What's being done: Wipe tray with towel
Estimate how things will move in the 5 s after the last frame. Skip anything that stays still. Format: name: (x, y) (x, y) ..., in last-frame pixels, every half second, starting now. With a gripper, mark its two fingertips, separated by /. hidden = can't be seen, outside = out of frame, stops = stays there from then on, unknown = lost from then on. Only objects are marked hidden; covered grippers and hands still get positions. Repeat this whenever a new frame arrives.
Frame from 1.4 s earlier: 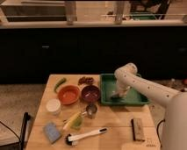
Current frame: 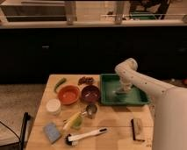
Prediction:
small gray towel: (121, 92) (118, 95) (115, 97) (117, 96) (121, 94) (123, 93) (118, 95) (115, 97) (121, 96) (119, 92) (114, 94)
robot's right gripper: (125, 89)/(125, 88) (119, 91)/(119, 90) (118, 95)/(118, 94) (125, 99)/(125, 98) (131, 95)/(131, 94) (127, 91)/(127, 90) (121, 92)/(120, 91) (119, 96)/(118, 95) (126, 94)/(125, 93) (125, 89)/(124, 88) (119, 90)/(119, 89)

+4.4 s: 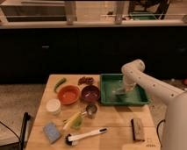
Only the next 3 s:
small gray towel: (120, 92) (115, 93) (114, 95) (119, 96) (122, 96) (119, 94) (117, 93)
robot's right gripper: (126, 89)/(125, 89) (120, 90)/(120, 89) (117, 93)/(116, 92) (124, 94)/(123, 93) (128, 92)/(127, 92) (125, 90)/(125, 89) (120, 90)/(120, 89)

